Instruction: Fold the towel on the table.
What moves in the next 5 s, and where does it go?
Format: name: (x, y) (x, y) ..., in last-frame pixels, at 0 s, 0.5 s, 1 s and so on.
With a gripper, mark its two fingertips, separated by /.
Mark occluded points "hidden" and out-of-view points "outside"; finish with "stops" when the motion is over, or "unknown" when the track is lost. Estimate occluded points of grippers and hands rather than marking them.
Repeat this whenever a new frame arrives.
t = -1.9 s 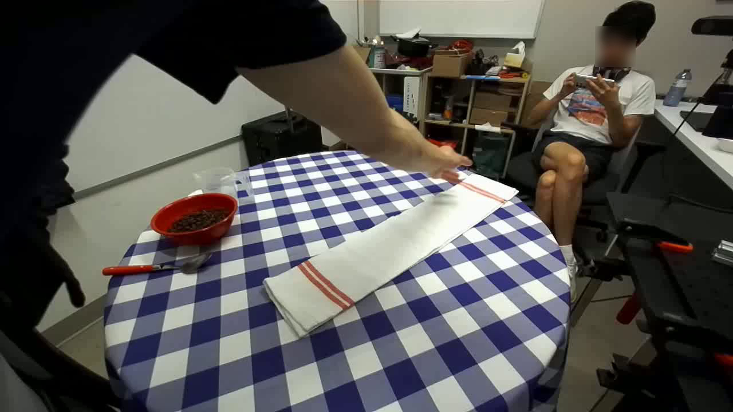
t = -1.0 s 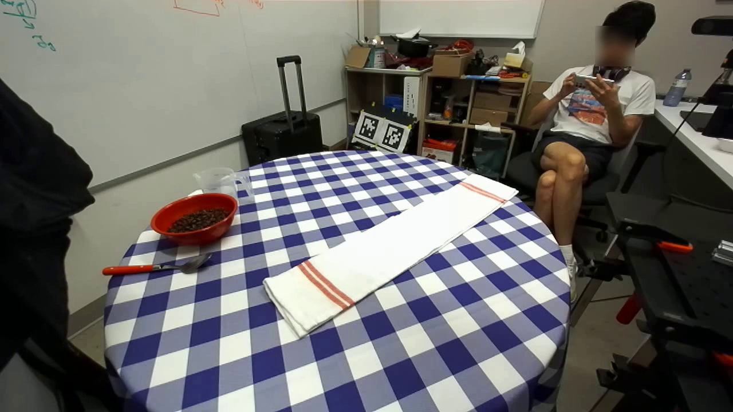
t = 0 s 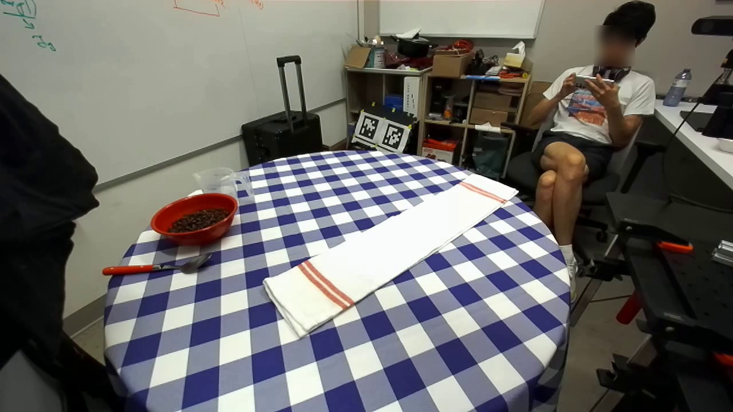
gripper: outside outside outside outside outside outside (322, 62)/(259, 90) (307, 130)/(251, 166) (308, 178)/(257, 216) (310, 209)/(263, 244) (311, 238)/(269, 275)

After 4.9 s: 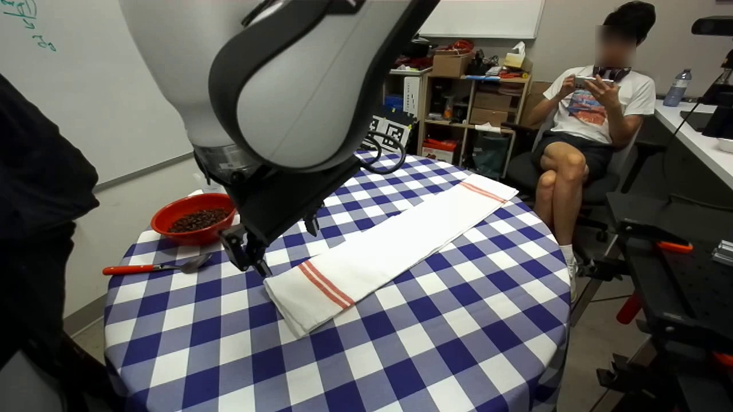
white towel with red stripes: (387, 248) (387, 248) (387, 248) (387, 248) (387, 248) (387, 248) (384, 250) (363, 253) (335, 249) (314, 239) (320, 227)
gripper: (311, 234)/(269, 271) (303, 254)/(263, 293) (300, 262)/(262, 301) (301, 262)/(264, 301) (301, 264)/(266, 302) (290, 276)/(274, 293) (282, 286)/(280, 288) (249, 278)/(246, 280) (200, 244)/(197, 247) (173, 206)/(169, 208) (174, 159)/(171, 162)

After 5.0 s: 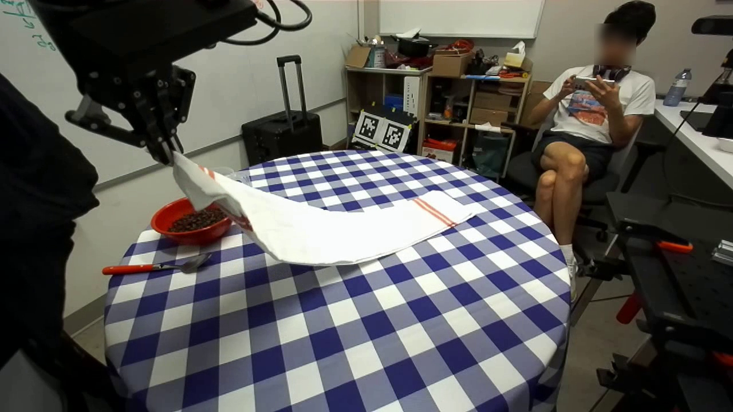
white towel with red stripes: (320, 227) (327, 203) (333, 155) (338, 121) (350, 119) (386, 122) (415, 122) (446, 118) (473, 116) (465, 120) (447, 121)
gripper: (174, 159)/(171, 162) (217, 109)/(215, 111) (245, 20)/(242, 22) outside outside outside outside outside outside outside outside

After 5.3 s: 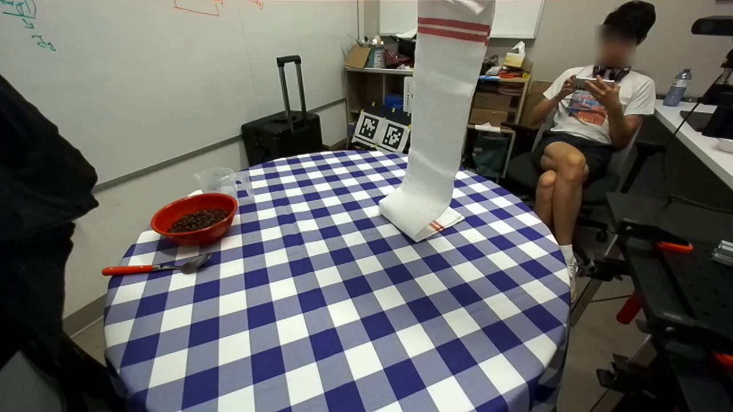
white towel with red stripes: (441, 122) (437, 131) (437, 141) (439, 152) (441, 162) (432, 175) (424, 188) (421, 197) (420, 203) stops
gripper: outside (420, 11)/(419, 14) (423, 33)/(423, 36) (430, 45)/(429, 47) (426, 67)/(426, 70) (403, 94)/(402, 97) (392, 115)/(391, 117) (383, 133)/(382, 135) (375, 147)/(374, 150) (359, 159)/(357, 161) (362, 168)/(360, 170)

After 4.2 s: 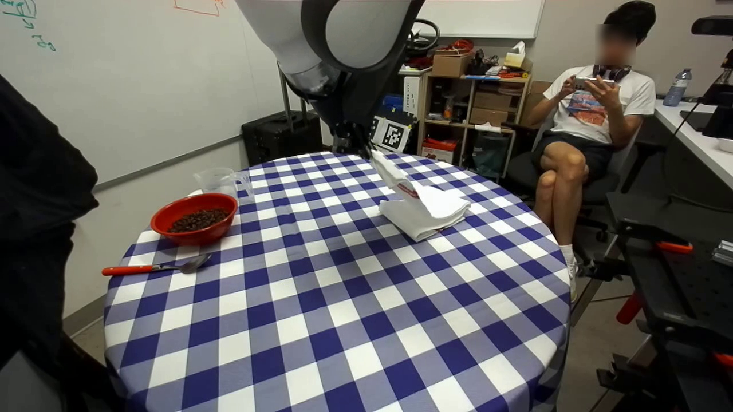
gripper: (370, 154)/(369, 156) (356, 161)/(355, 164) (365, 170)/(364, 172) (366, 161)/(365, 162) (397, 147)/(396, 149) (422, 134)/(421, 136) (419, 127)/(418, 129) (411, 153)/(410, 155) (417, 164)/(416, 166) (417, 164)/(416, 166) (427, 169)/(422, 178)

